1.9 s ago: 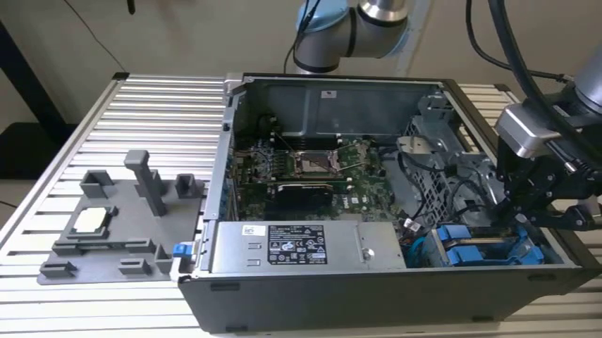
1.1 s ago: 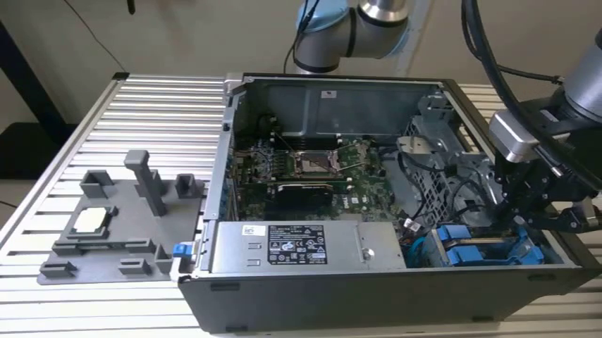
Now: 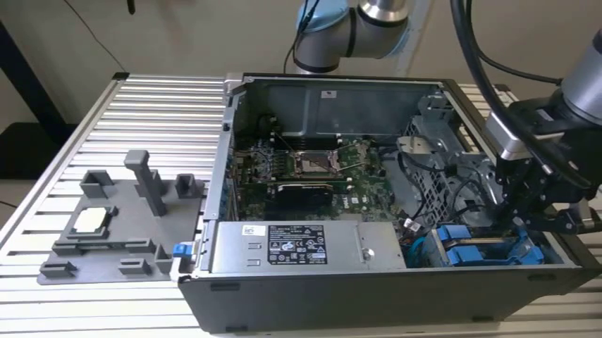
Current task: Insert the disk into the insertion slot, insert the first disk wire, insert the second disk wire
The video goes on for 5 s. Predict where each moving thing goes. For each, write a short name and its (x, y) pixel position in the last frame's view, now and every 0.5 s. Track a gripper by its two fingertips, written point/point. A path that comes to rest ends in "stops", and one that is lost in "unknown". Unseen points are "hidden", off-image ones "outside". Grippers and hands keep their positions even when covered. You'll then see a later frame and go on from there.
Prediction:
gripper: (503, 220)/(507, 226) (502, 220)/(506, 227) (502, 221)/(506, 227) (501, 223)/(505, 229) (501, 224)/(504, 230) (500, 223)/(504, 231) (502, 218)/(509, 230) (511, 208)/(518, 220) (521, 196)/(529, 209) (523, 194)/(532, 206) (520, 189)/(528, 201)

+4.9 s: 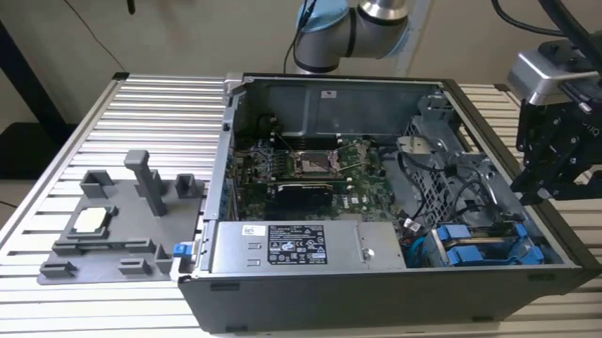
gripper: (521, 190)/(530, 202) (513, 180)/(521, 192) (504, 169)/(512, 180) (498, 167)/(505, 177) (486, 167)/(493, 177) (476, 167)/(482, 177) (470, 165)/(477, 176) (465, 164)/(472, 174) (457, 163)/(463, 174) (454, 162)/(459, 172) (446, 162)/(452, 172)

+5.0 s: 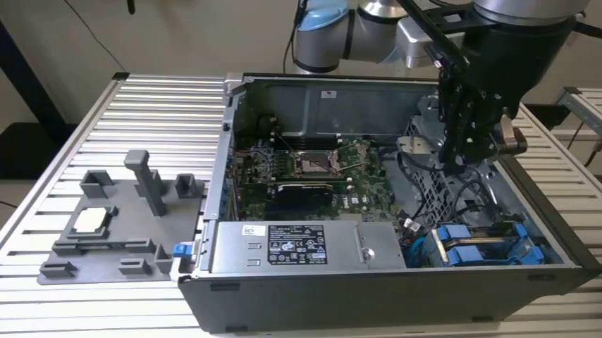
black disk power cable: (420, 173) (420, 173) (420, 173) (420, 173) (421, 173) (421, 173) (421, 173) (423, 173) (428, 174) (434, 177) (438, 179)
gripper: (446, 162)/(452, 172) (440, 160)/(446, 171) (440, 162)/(446, 172) (442, 165)/(448, 175) (443, 168)/(448, 175) (444, 170)/(447, 174) (445, 171)/(447, 175) (445, 172)/(448, 175) (453, 174)/(456, 177) (461, 179)/(463, 182) (467, 186)/(470, 190)

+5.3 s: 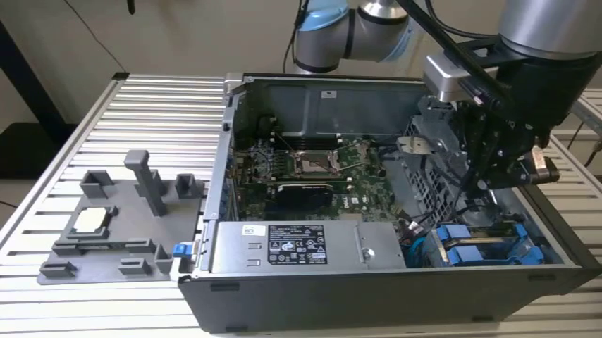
black disk power cable: (440, 180) (443, 183) (445, 185) (447, 188) (450, 189) (452, 191) (450, 189) (446, 187) (447, 186) (450, 187) (453, 188)
gripper: (471, 191)/(473, 195) (473, 201)/(476, 205) (475, 209)/(478, 213) (478, 215)/(481, 220) (485, 220)/(488, 225) (487, 225)/(491, 230) (482, 216)/(485, 220) (475, 213)/(478, 218) (476, 213)/(478, 218) (487, 214)/(490, 219) (489, 217)/(492, 221)

